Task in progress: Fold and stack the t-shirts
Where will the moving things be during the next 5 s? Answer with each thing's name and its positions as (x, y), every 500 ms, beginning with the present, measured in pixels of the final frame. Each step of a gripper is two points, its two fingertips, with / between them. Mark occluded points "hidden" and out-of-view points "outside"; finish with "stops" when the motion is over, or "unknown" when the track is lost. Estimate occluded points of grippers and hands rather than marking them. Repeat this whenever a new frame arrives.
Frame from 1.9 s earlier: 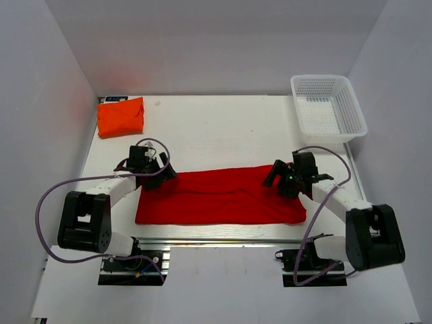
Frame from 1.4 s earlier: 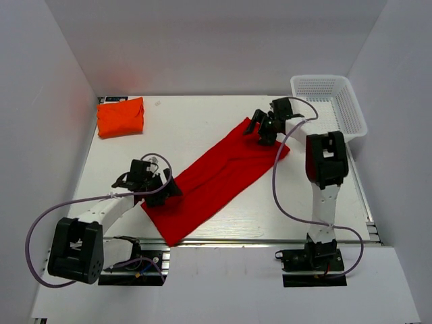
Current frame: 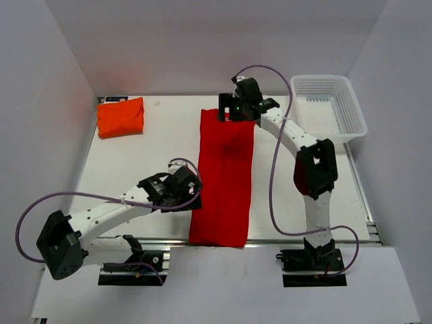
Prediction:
red t-shirt: (223, 178) (223, 178) (226, 161) (226, 160) (226, 160) (226, 160) (226, 160) (225, 151) (225, 141) (225, 138) (225, 136)
robot's left gripper: (176, 208)/(199, 205) (156, 208)/(178, 200) (155, 210)/(177, 201) (188, 206)/(209, 207) (197, 215)/(213, 217) (206, 219)/(212, 220) (209, 221)/(209, 221) (212, 195)/(212, 195) (206, 160)/(206, 160) (204, 145)/(204, 145) (205, 137)/(205, 137)
robot's right gripper: (218, 119)/(236, 118) (222, 173)/(240, 170) (220, 152)/(238, 151) (229, 161)/(248, 158) (247, 206)/(265, 206) (248, 216)/(260, 216) (254, 217)/(254, 217) (250, 193)/(250, 193) (248, 154)/(248, 154) (249, 140)/(249, 140) (247, 133)/(247, 133)

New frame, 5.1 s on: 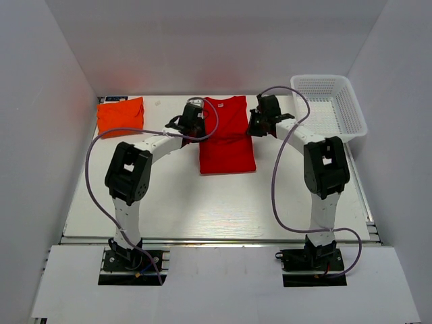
robot's left gripper: (204, 137)/(205, 137) (177, 127)/(196, 122) (211, 136)/(227, 136) (209, 127)/(225, 127) (205, 123)/(221, 123) (210, 121)/(225, 126) (216, 147)/(228, 153) (213, 137)/(226, 141) (209, 126)/(222, 128) (188, 156)/(205, 158) (194, 164)/(198, 164)
robot's right gripper: (247, 133)/(247, 133) (238, 119)/(254, 122) (235, 144)/(248, 146) (233, 152)/(245, 154) (235, 153)/(248, 155) (239, 155)/(253, 155) (249, 157)/(264, 155) (254, 166)/(270, 164) (252, 171)/(268, 170) (243, 167)/(258, 168) (237, 164)/(248, 166)

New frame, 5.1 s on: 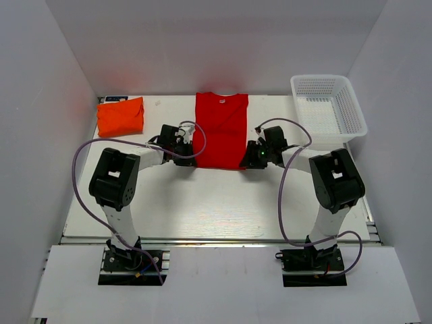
red t-shirt: (220, 132) (218, 145) (220, 171) (219, 179) (220, 175) (218, 173) (217, 170) stops
robot's left gripper: (196, 164)/(197, 165) (196, 181)/(196, 181) (196, 194)/(196, 194) (196, 189)/(196, 189) (192, 168)/(192, 168) (189, 158)/(189, 158) (188, 152)/(188, 152) (179, 133)/(196, 129) (205, 163)/(218, 163) (200, 181)/(212, 180) (194, 160)/(210, 162)
robot's right gripper: (239, 165)/(245, 166) (246, 173)/(246, 173) (259, 196)/(259, 196) (259, 190)/(259, 190) (254, 165)/(254, 165) (248, 153)/(248, 153) (244, 147)/(244, 147) (237, 131)/(252, 137) (233, 140)/(247, 143) (227, 159)/(239, 163) (227, 152)/(240, 154)

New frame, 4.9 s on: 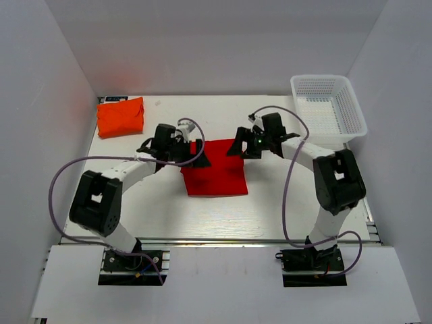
red t-shirt: (214, 168) (214, 168) (215, 168) (215, 164) (192, 137) (155, 115) (136, 108) (127, 109) (120, 115) stops
robot's left gripper: (195, 163)/(211, 164) (178, 158)/(197, 158) (188, 171)/(199, 170) (199, 165)/(199, 165) (179, 126)/(180, 126) (146, 103)/(146, 103) (127, 89)/(127, 90) (115, 89)/(115, 89) (89, 104)/(110, 107) (116, 99)/(136, 99) (186, 157)/(204, 162)
robot's right gripper: (226, 154)/(240, 157) (249, 155)/(267, 154) (261, 169)/(281, 169) (266, 169)/(286, 170) (269, 169)/(290, 170) (267, 167)/(287, 169) (263, 163)/(283, 165) (261, 162)/(281, 164) (256, 161)/(275, 163) (258, 162)/(277, 163) (263, 175)/(282, 176)

